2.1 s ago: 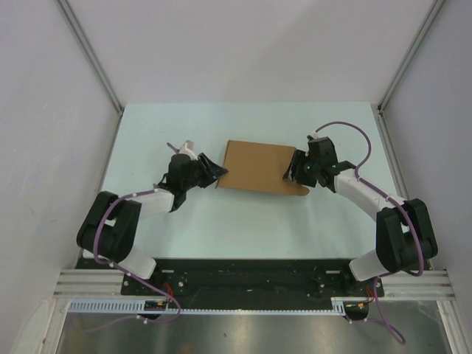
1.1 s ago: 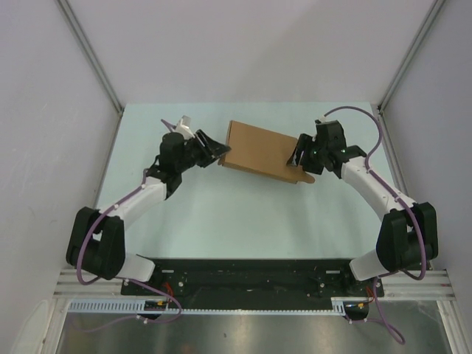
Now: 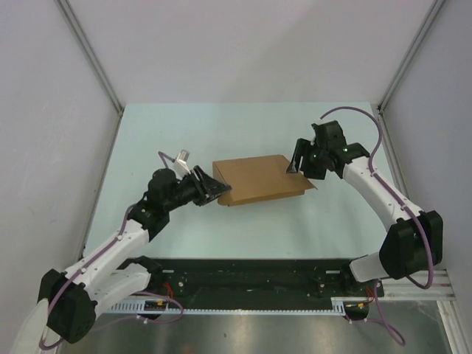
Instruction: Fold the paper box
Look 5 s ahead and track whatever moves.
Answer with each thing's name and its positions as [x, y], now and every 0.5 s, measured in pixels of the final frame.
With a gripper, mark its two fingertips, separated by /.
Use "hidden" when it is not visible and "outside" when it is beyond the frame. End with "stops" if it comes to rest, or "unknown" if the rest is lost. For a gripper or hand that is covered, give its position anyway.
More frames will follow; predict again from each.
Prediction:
brown cardboard box: [258, 180] [257, 176] [257, 178] [259, 184] [260, 187] [260, 187] [261, 186] [263, 184] [265, 182] [272, 177] [280, 182]
robot's left gripper: [226, 191]/[231, 187] [233, 208]/[237, 202] [233, 207]/[238, 201] [230, 208]/[236, 203] [223, 211]/[232, 205] [211, 155]/[218, 155] [220, 162]/[230, 163] [225, 165]/[234, 167] [229, 162]/[238, 164] [238, 164]/[243, 164] [248, 173]/[250, 172]
robot's right gripper: [286, 172]/[301, 176] [277, 147]/[291, 152] [274, 145]/[288, 150] [281, 162]/[297, 168] [294, 152]/[311, 160] [309, 162]/[320, 167] [295, 214]/[299, 216] [293, 219]/[296, 220] [296, 223]/[299, 225] [298, 219]/[302, 222] [308, 212]/[312, 215]

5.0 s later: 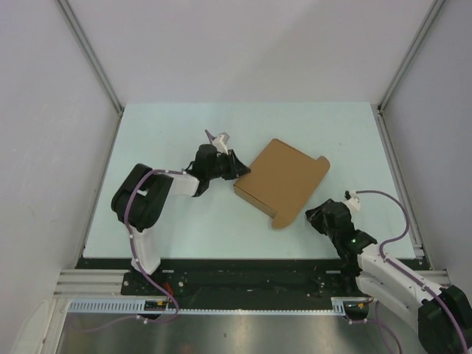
brown cardboard box: [280, 181] [282, 183] [283, 184] [284, 185] [282, 186] [269, 184] [265, 183] [268, 182] [267, 183] [269, 185] [273, 187]
robot's left gripper: [247, 172]/[250, 172] [250, 175]/[251, 174] [251, 176]/[252, 176] [251, 177]/[252, 176] [254, 181]/[255, 180] [264, 215]/[265, 215] [258, 210]/[260, 209] [261, 199]/[262, 199] [260, 201]/[263, 201] [257, 184]/[261, 184] [263, 174]/[266, 174]
robot's right gripper: [307, 212]/[311, 215] [310, 204]/[310, 204] [303, 209]/[303, 209] [298, 208]/[298, 208] [292, 209]/[292, 209] [294, 203]/[294, 203] [295, 207]/[295, 207] [283, 192]/[283, 192] [280, 191]/[280, 191] [271, 204]/[271, 204] [265, 206]/[265, 206]

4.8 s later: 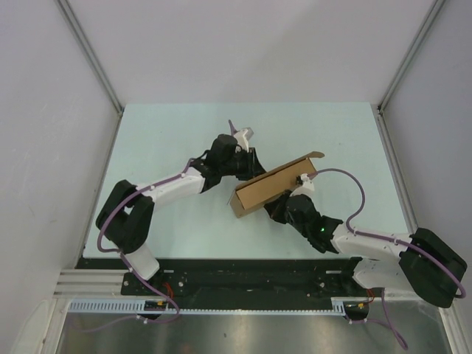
brown cardboard box: [273, 187] [273, 187] [270, 182] [268, 178] [267, 178] [266, 176] stops
robot's left gripper: [264, 175]/[268, 175] [255, 169]/[259, 168] [254, 165]/[258, 165] [253, 163]/[256, 162] [253, 161]/[257, 160] [258, 157]/[261, 157] [262, 152]/[265, 151] [262, 154]/[265, 153] [261, 153]/[264, 153] [256, 151]/[259, 150] [253, 147]/[256, 146]
robot's right gripper: [265, 205]/[265, 205] [269, 204]/[269, 204] [269, 195]/[269, 195] [270, 195]/[270, 195] [275, 189]/[275, 189] [276, 181]/[276, 181] [277, 176]/[277, 176] [277, 175]/[277, 175] [286, 170]/[287, 170] [288, 169]/[288, 169] [297, 163]/[297, 163]

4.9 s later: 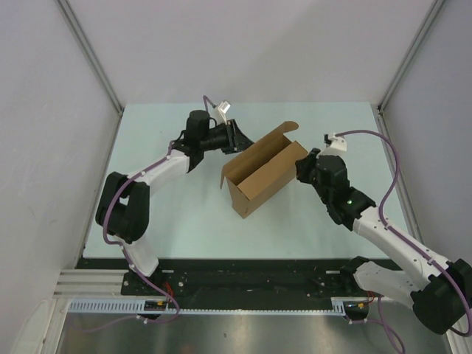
robot's left gripper: [253, 147]/[256, 146] [254, 146]/[257, 145] [259, 155]/[262, 154] [261, 157]/[265, 157] [262, 155]/[265, 155] [259, 152]/[262, 152] [257, 152]/[261, 151] [257, 151]/[260, 151] [256, 150]/[260, 150] [256, 150]/[259, 150] [259, 145]/[262, 145]
robot's right gripper: [297, 162]/[297, 162] [292, 167]/[292, 167] [287, 169]/[288, 169] [281, 172]/[282, 172] [281, 172]/[282, 172] [288, 167]/[289, 167] [301, 155]/[307, 156] [306, 127]/[317, 129] [305, 136]/[305, 136] [284, 184]/[284, 184] [251, 188]/[251, 188]

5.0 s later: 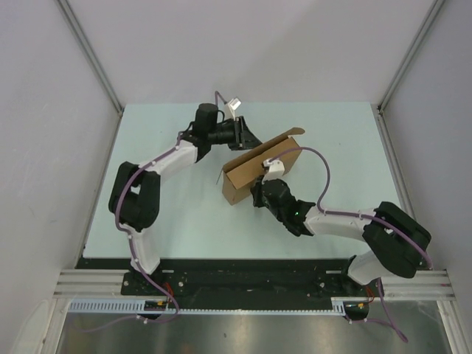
brown cardboard box: [261, 168] [257, 161] [254, 156] [254, 152] [254, 148] [254, 146] [254, 145] [254, 143] stops
robot's left gripper: [259, 146]/[262, 145] [254, 138]/[257, 137] [251, 136]/[254, 134] [247, 131]/[250, 129] [248, 130]/[251, 129] [243, 127]/[245, 125] [235, 121]/[237, 119] [235, 117]/[237, 114] [229, 114]/[231, 111] [225, 111]/[227, 109] [224, 109]/[226, 106]
robot's right gripper: [252, 189]/[252, 189] [238, 178]/[238, 178] [234, 173]/[234, 173] [240, 166]/[240, 166] [247, 152]/[247, 152] [247, 151]/[247, 151] [246, 153]/[246, 153] [250, 151]/[250, 151] [267, 136]/[267, 136] [283, 130]/[286, 130] [304, 110]/[314, 112]

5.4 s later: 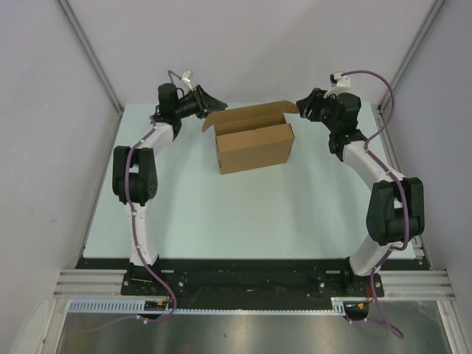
robot's left gripper: [224, 108]/[227, 105] [225, 108]/[227, 105] [225, 108]/[227, 105] [225, 108]/[227, 105] [225, 108]/[227, 105] [225, 108]/[227, 105] [219, 107]/[222, 104] [180, 108]/[184, 103] [193, 106]/[198, 104] [197, 113]/[202, 112] [205, 118]/[207, 118]
robot's right gripper: [298, 102]/[309, 103] [297, 102]/[307, 100] [293, 101]/[302, 98] [290, 107]/[298, 104] [291, 107]/[294, 105] [283, 110]/[283, 110] stops

